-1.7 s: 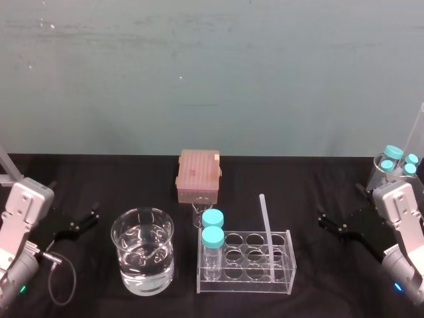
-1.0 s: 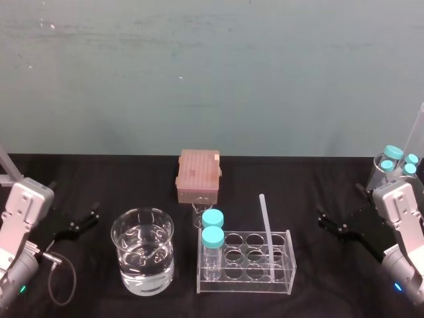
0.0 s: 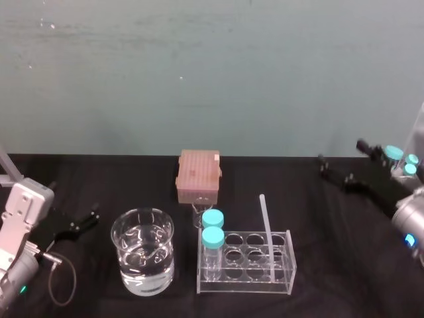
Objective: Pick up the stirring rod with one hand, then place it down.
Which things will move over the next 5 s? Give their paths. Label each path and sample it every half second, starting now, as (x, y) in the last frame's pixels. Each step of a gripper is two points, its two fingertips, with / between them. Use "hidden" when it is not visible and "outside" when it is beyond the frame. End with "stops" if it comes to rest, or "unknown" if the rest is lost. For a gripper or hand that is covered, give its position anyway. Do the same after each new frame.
white plastic stirring rod: (268, 237) (268, 237) (268, 237) (268, 237) (268, 237) (268, 237) (268, 237) (268, 237) (268, 236) (271, 228) (280, 191)
robot's right gripper: (319, 153)/(356, 140) (303, 153)/(326, 129) (276, 222)/(293, 189) (256, 228)/(276, 196) (248, 230)/(269, 199) (245, 228)/(266, 197) (244, 228)/(265, 197) (247, 223)/(262, 201) (254, 216)/(259, 209) (258, 212)/(260, 209) (274, 160)/(276, 158)

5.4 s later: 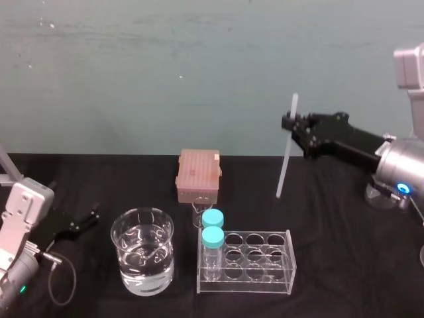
white plastic stirring rod: (288, 146) (293, 124) stops
robot's right gripper: (284, 116)/(286, 114) (289, 97)/(292, 95) stops

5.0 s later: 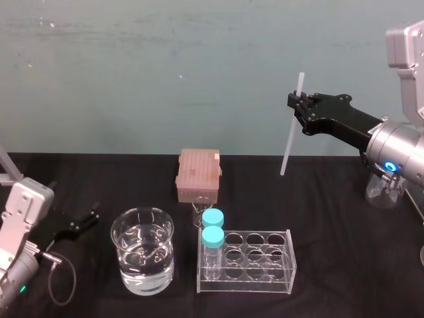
white plastic stirring rod: (293, 124) (294, 149) (296, 174) (295, 196) (286, 206) (282, 216) (278, 224) (276, 228) (275, 230) stops
robot's right gripper: (289, 96)/(292, 95) (294, 88)/(296, 86) (299, 137)/(301, 135) (287, 167)/(289, 165) (279, 178)/(281, 176) (274, 189)/(276, 187) (270, 199)/(272, 197) (267, 203)/(269, 200) (265, 205)/(267, 203) (264, 207)/(267, 205) (259, 210)/(268, 201)

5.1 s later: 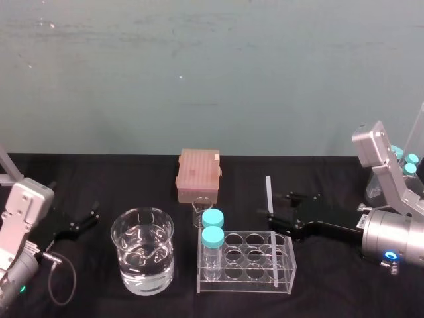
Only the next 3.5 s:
robot's right gripper: (257, 212)/(268, 199) (252, 217)/(273, 194) (254, 200)/(277, 177) (287, 84)/(322, 71) (309, 122)/(348, 113) (308, 135)/(346, 126) stops

